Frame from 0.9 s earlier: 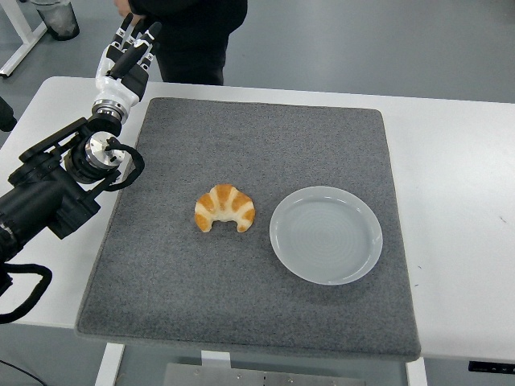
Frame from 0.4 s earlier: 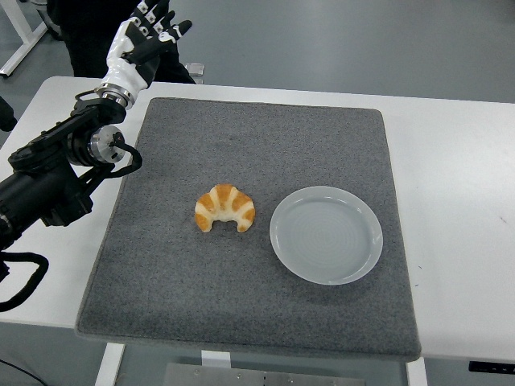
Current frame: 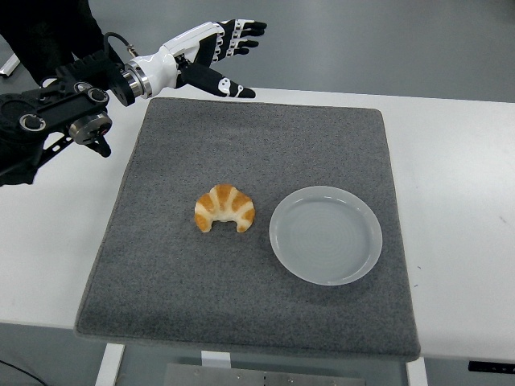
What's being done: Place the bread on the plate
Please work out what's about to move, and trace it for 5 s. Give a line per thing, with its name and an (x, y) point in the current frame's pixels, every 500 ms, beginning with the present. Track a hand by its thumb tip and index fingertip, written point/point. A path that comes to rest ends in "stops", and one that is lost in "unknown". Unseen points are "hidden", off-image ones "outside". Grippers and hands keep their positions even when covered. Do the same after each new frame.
croissant: (224, 207) (224, 207) (224, 207) (224, 207) (224, 207) (224, 207) (223, 207) (224, 190) (284, 153) (326, 152) (322, 204)
black and white robot hand: (254, 95)/(266, 25) (203, 194)/(251, 141) (208, 216)/(255, 167) (212, 222)/(256, 175) (219, 227)/(259, 185) (230, 228)/(262, 201) (232, 219)/(255, 204) (234, 199)/(253, 188) (295, 164)/(320, 153) (337, 165)/(365, 156) (331, 216)/(356, 212)

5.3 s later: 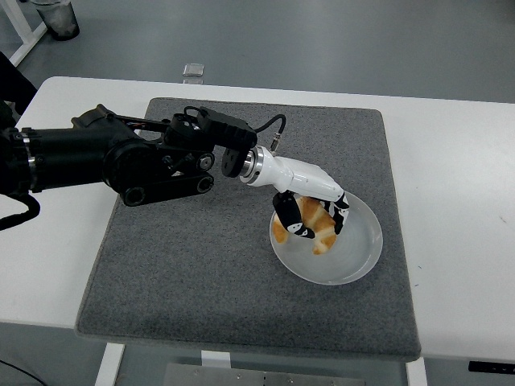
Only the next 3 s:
croissant: (305, 224) (308, 226) (315, 229) stops
black and white robot hand: (313, 236)/(337, 232) (316, 236)/(340, 233) (316, 244)/(362, 228) (341, 180)/(388, 123) (302, 66)/(289, 9) (217, 34)/(188, 4) (183, 35)/(154, 18)

